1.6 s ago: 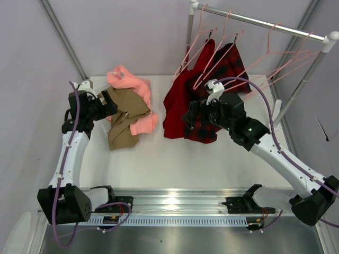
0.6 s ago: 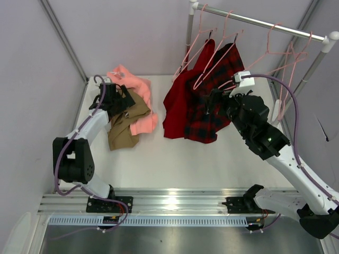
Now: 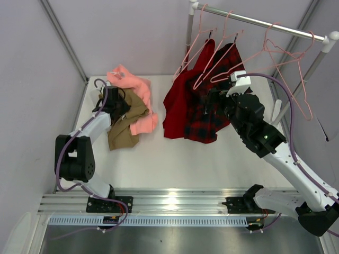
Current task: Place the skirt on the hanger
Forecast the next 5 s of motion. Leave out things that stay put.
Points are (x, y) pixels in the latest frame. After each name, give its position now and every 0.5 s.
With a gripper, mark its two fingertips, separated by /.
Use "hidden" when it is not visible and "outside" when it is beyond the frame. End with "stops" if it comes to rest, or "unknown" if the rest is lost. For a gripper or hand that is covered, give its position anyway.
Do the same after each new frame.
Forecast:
brown skirt: (124, 116) (144, 121) (163, 127) (178, 141) (180, 159) (182, 162) (182, 159) (181, 158) (176, 158) (172, 160) (171, 161)
robot's left gripper: (129, 107)/(129, 107) (108, 66)/(108, 66) (128, 61)/(128, 61) (168, 93)/(168, 93) (186, 126)/(186, 126) (182, 129)/(201, 136) (153, 146)/(170, 153) (160, 151)/(170, 155) (164, 131)/(164, 131) (150, 147)/(150, 147) (154, 142)/(154, 142)
robot's right gripper: (203, 96)/(224, 93) (207, 91)/(228, 91) (234, 94)/(255, 97) (244, 105)/(265, 108) (226, 113)/(247, 114) (220, 116)/(241, 116) (205, 139)/(223, 138) (213, 147)/(231, 148) (214, 147)/(233, 151) (205, 144)/(223, 146) (200, 150)/(217, 150)

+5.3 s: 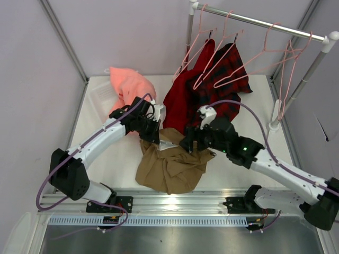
robot's left gripper: (159, 143)/(159, 143) (157, 142)/(157, 142) (156, 142)/(156, 142) (155, 143)/(155, 143) (152, 141)/(152, 141) (140, 134)/(153, 138) (146, 137)/(154, 140) (156, 140)/(165, 144) (147, 146)/(161, 148) (144, 144)/(159, 145) (137, 140)/(153, 140)
robot's right gripper: (180, 143)/(193, 137) (161, 156)/(169, 148) (158, 147)/(166, 139) (158, 140)/(162, 137) (159, 138)/(159, 138) (161, 142)/(161, 142) (162, 132)/(162, 132) (157, 133)/(157, 133) (180, 126)/(184, 126) (211, 72)/(230, 77) (234, 70)/(249, 77)

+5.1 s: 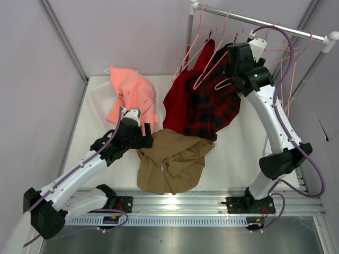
pink wire hanger: (261, 61) (260, 62) (261, 64) (262, 66) (254, 62) (267, 51) (261, 54) (263, 64) (264, 68) (257, 76) (251, 78)
robot's right gripper: (234, 69)/(249, 75) (238, 73)/(244, 75) (243, 77)/(249, 79) (250, 83)/(252, 84) (249, 78)/(249, 79) (258, 75)/(258, 75) (254, 77)/(254, 77) (254, 87)/(254, 87) (257, 89)/(257, 89) (251, 95)/(251, 95) (245, 95)/(245, 95)

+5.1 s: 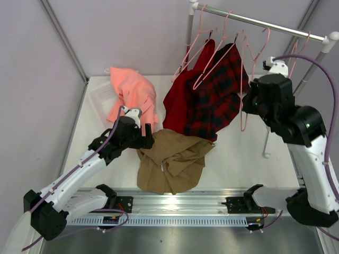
pink wire hanger: (250, 78) (224, 118) (216, 137) (216, 143) (221, 133) (212, 128) (209, 131) (206, 135) (205, 137) stops
robot's left gripper: (137, 139)/(153, 141) (139, 134)/(155, 137) (149, 159)/(163, 161) (156, 169)/(170, 169) (158, 167)/(169, 166) (162, 145)/(178, 152) (173, 125)/(191, 131) (187, 116)/(205, 121) (200, 111)/(217, 115) (211, 108)/(222, 110) (216, 110)/(216, 110)
robot's right gripper: (245, 99)/(245, 99) (226, 136)/(227, 136) (215, 159)/(215, 159) (219, 161)/(219, 161) (215, 149)/(215, 149) (205, 142)/(205, 143) (201, 150)/(202, 150) (203, 151)/(203, 151) (204, 150)/(204, 150) (204, 150)/(204, 150) (196, 149)/(210, 149)

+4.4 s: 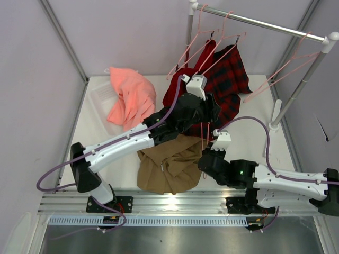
pink wire hanger: (205, 137) (204, 139) (200, 140) (195, 144) (190, 149) (186, 153) (185, 152) (196, 146) (206, 148) (208, 151) (210, 154)
robot's left gripper: (210, 107)/(221, 109) (215, 109)/(215, 109) (205, 115)/(205, 115) (194, 126)/(194, 126) (196, 132)/(196, 132) (195, 131)/(195, 131) (196, 129)/(198, 132) (151, 114)/(168, 124) (136, 151)/(153, 152) (151, 167)/(164, 168) (157, 167)/(166, 167)
robot's right gripper: (204, 151)/(204, 151) (198, 149)/(208, 149) (219, 143)/(233, 142) (205, 151)/(220, 139) (199, 142)/(208, 130) (193, 146)/(201, 132) (193, 135)/(193, 135) (205, 133)/(205, 133) (218, 136)/(218, 136) (223, 141)/(223, 141) (225, 144)/(225, 144)

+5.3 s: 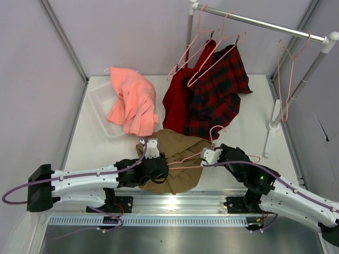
pink wire hanger: (211, 156) (210, 156) (212, 156) (212, 156) (212, 156) (212, 156) (208, 156) (204, 156) (200, 155) (196, 154) (193, 154)
robot's left gripper: (159, 168)/(168, 168) (160, 167)/(167, 166) (160, 167)/(166, 166) (161, 168)/(167, 167) (161, 168)/(166, 167) (161, 167)/(163, 166) (160, 163)/(160, 163) (153, 161)/(153, 161) stops
robot's right gripper: (222, 144)/(222, 144) (223, 145)/(223, 145) (224, 144)/(224, 144) (224, 144)/(224, 144) (224, 144)/(224, 144) (224, 145)/(224, 145) (219, 145)/(219, 145) (212, 146)/(212, 146) (208, 146)/(208, 146) (203, 144)/(203, 144) (200, 144)/(200, 144)

